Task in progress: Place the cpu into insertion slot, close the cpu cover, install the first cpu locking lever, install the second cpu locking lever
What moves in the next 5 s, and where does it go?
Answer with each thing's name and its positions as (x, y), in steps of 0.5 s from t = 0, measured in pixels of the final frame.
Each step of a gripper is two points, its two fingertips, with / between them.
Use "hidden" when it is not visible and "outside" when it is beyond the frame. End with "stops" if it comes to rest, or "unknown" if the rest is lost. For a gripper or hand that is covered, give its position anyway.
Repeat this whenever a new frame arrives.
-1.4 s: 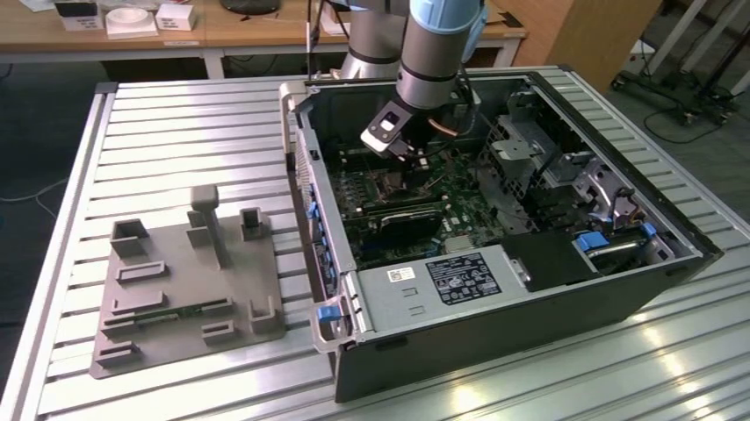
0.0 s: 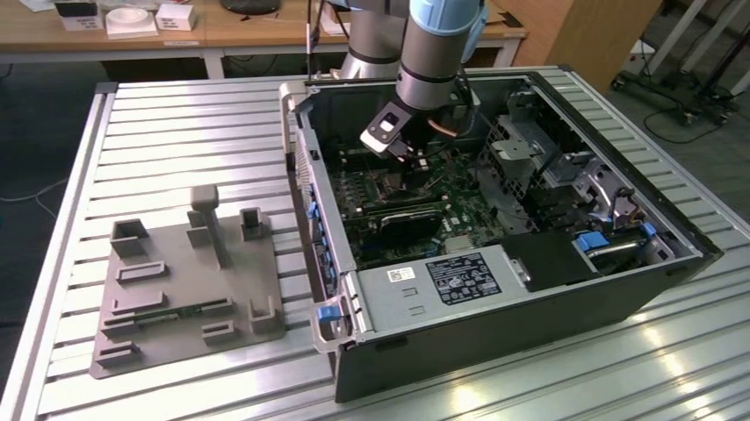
gripper: (404, 197)/(395, 179) (404, 197)/(395, 179) (403, 197)/(395, 179) (404, 199)/(395, 177) (404, 198)/(395, 177) (404, 197)/(395, 176) (405, 195)/(396, 173) (406, 190)/(396, 169) (405, 184)/(398, 170) (402, 180)/(400, 174) (401, 177)/(401, 177)

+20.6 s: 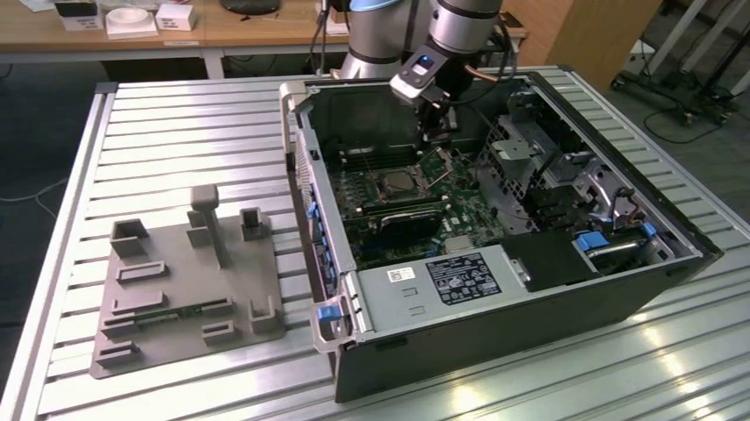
gripper: (423, 153)/(423, 153) (424, 153)/(424, 153) (427, 152)/(427, 152) (434, 151)/(434, 151) (443, 150)/(443, 150) (451, 149)/(451, 149) (457, 149)/(457, 149) (459, 152)/(459, 152) (459, 156)/(458, 156) (457, 160)/(457, 160) (456, 163)/(456, 163)

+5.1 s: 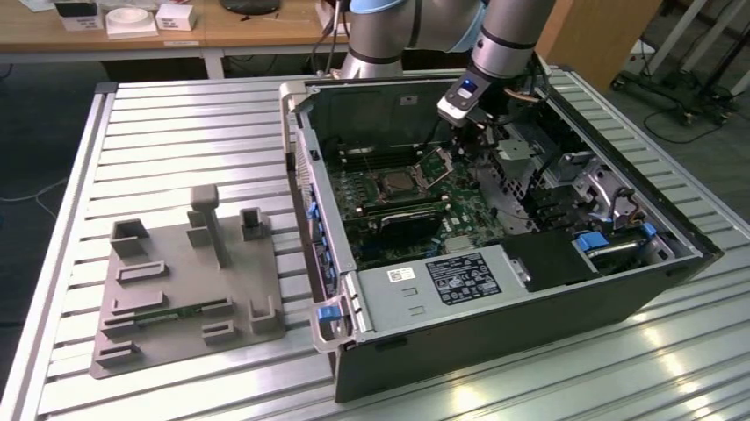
metal cpu socket cover: (435, 168) (435, 168) (435, 168) (434, 167) (432, 166) (431, 165) (429, 163) (426, 162) (424, 162) stops
gripper: (455, 164)/(455, 164) (454, 166)/(454, 166) (453, 166)/(453, 166) (449, 167)/(449, 167) (447, 167)/(447, 167) (443, 167)/(443, 167) (438, 168)/(438, 168) (435, 169)/(435, 168) (432, 169)/(432, 169) stops

